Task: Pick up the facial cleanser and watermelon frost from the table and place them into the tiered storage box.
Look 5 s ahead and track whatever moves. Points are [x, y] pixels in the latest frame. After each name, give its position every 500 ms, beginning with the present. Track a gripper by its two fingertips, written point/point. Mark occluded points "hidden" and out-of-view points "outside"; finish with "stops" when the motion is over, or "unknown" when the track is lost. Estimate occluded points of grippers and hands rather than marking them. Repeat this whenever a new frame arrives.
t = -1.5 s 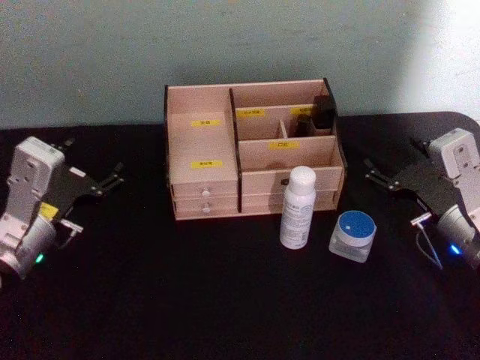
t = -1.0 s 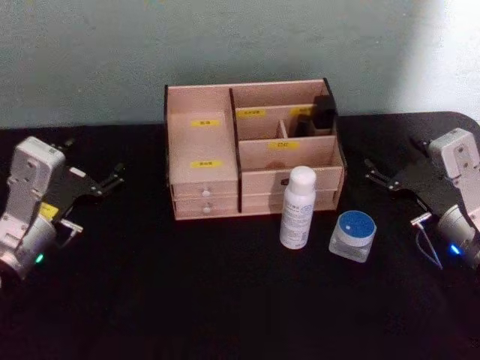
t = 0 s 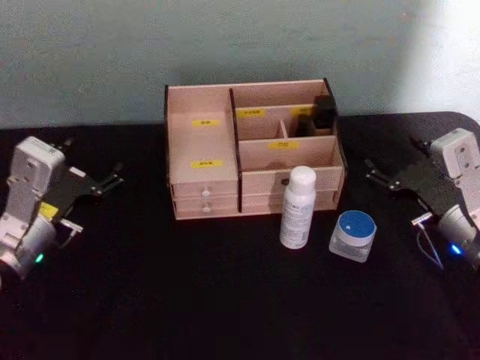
robot's right gripper: [370, 161]/[414, 137] [379, 160]/[424, 137] [368, 188]/[410, 159] [326, 215]/[363, 182] [305, 223]/[340, 191] [293, 225]/[327, 195] [288, 221]/[322, 192] [285, 214]/[319, 187] [281, 212]/[315, 185] [278, 213]/[311, 186] [277, 212]/[310, 186]

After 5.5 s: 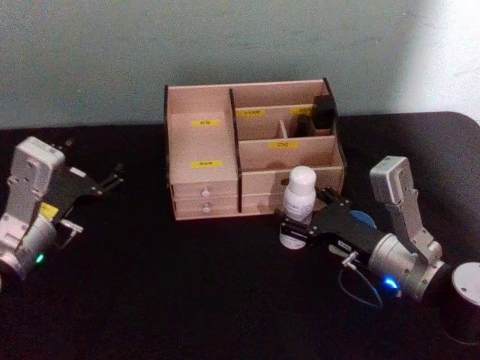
white cosmetic bottle: [298, 208] [299, 204] [300, 200] [301, 196] [302, 153] [300, 113] [291, 97] [282, 93] [275, 93] [273, 96] [270, 99]
robot's right gripper: [278, 211]/[309, 186] [283, 206]/[303, 190] [283, 206]/[303, 190] [286, 196]/[305, 181] [286, 150]/[307, 136] [285, 112]/[307, 98] [276, 95]/[298, 82] [266, 93]/[288, 80] [260, 88]/[281, 76] [258, 90]/[279, 78] [257, 95]/[278, 83]

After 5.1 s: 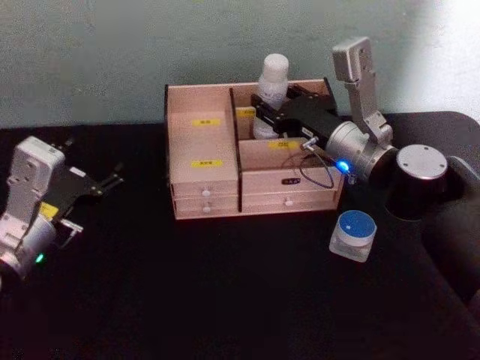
white cosmetic bottle: [270, 100] [270, 106] [271, 109] [270, 112] [268, 115] stops
robot's right gripper: [256, 96]/[277, 84] [257, 104]/[277, 92] [258, 106]/[279, 94] [258, 105]/[279, 94] [252, 110]/[287, 91] [252, 106]/[288, 85] [270, 101]/[308, 75] [315, 138]/[353, 108] [342, 183]/[378, 155] [349, 212]/[383, 185] [347, 227]/[381, 201]

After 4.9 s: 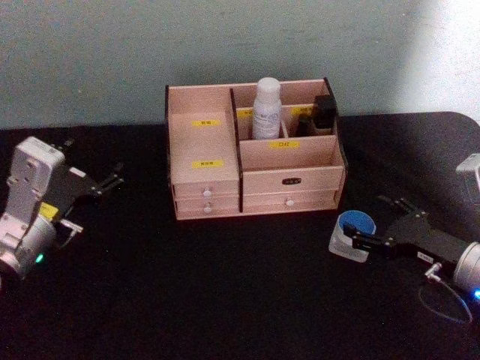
robot's right gripper: [348, 225]/[381, 198] [344, 230]/[377, 205] [342, 231]/[375, 206] [342, 234]/[374, 210] [342, 236]/[374, 213] [342, 237]/[375, 214] [342, 238]/[375, 215] [342, 238]/[375, 214] [344, 235]/[372, 216] stops

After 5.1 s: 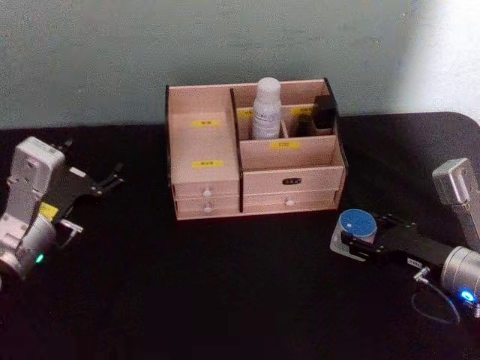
clear jar with blue lid: [354, 235] [353, 232] [336, 227] [308, 208] [280, 190] [249, 178] [231, 169] [221, 164] [214, 159] [213, 154] [212, 152]
robot's right gripper: [346, 234]/[370, 217] [345, 230]/[368, 213] [329, 226]/[351, 206] [299, 212]/[319, 188] [271, 192]/[290, 166] [239, 179]/[258, 153] [223, 172]/[242, 146] [213, 165]/[232, 141] [206, 160]/[225, 138] [205, 154]/[225, 134] [204, 151]/[224, 131]

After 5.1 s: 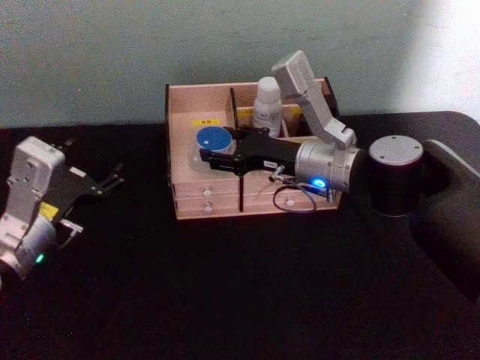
robot's right gripper: [204, 150]/[224, 131] [201, 149]/[221, 129] [199, 147]/[220, 128] [200, 147]/[220, 128] [197, 152]/[224, 126] [196, 149]/[224, 123] [200, 132]/[229, 105] [263, 137]/[292, 106] [344, 149]/[379, 123] [406, 133]/[452, 120] [384, 158]/[429, 142]

